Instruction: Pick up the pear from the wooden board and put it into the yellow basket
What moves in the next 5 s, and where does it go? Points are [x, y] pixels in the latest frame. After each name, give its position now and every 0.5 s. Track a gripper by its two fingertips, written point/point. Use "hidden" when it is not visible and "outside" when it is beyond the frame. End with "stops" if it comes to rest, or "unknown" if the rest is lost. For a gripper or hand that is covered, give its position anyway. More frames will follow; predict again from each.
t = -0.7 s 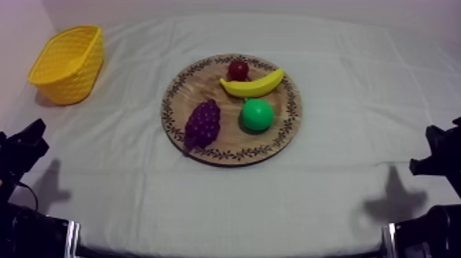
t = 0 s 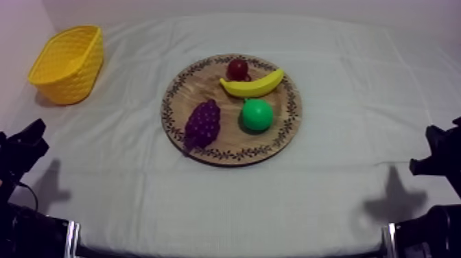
green pear: [256, 115] [256, 115] [256, 115] [256, 115] [256, 115] [256, 115] [256, 115] [256, 115] [256, 115] [256, 115] [248, 97]
robot's left gripper: [46, 129]/[46, 129] [45, 128]/[45, 128] [18, 90]/[18, 90] [13, 6]/[16, 4] outside outside [205, 44]/[257, 61] [220, 81]/[267, 94] [237, 99]/[282, 110] [233, 113]/[277, 122] [237, 110]/[267, 116]

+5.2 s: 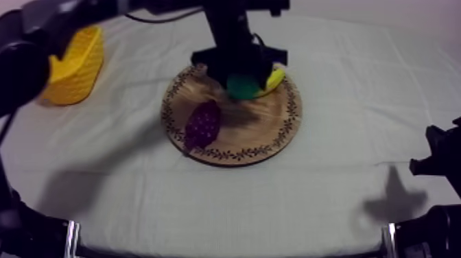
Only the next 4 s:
green pear: [243, 84] [147, 0] [59, 1] [40, 28] [61, 53] [83, 57] stops
robot's left gripper: [227, 89]/[260, 94] [139, 2]/outside [44, 0]/outside [34, 33]/[59, 25] [38, 49]/[73, 39] [20, 34]/[55, 22] outside/[7, 9] outside [30, 121]/[30, 121]

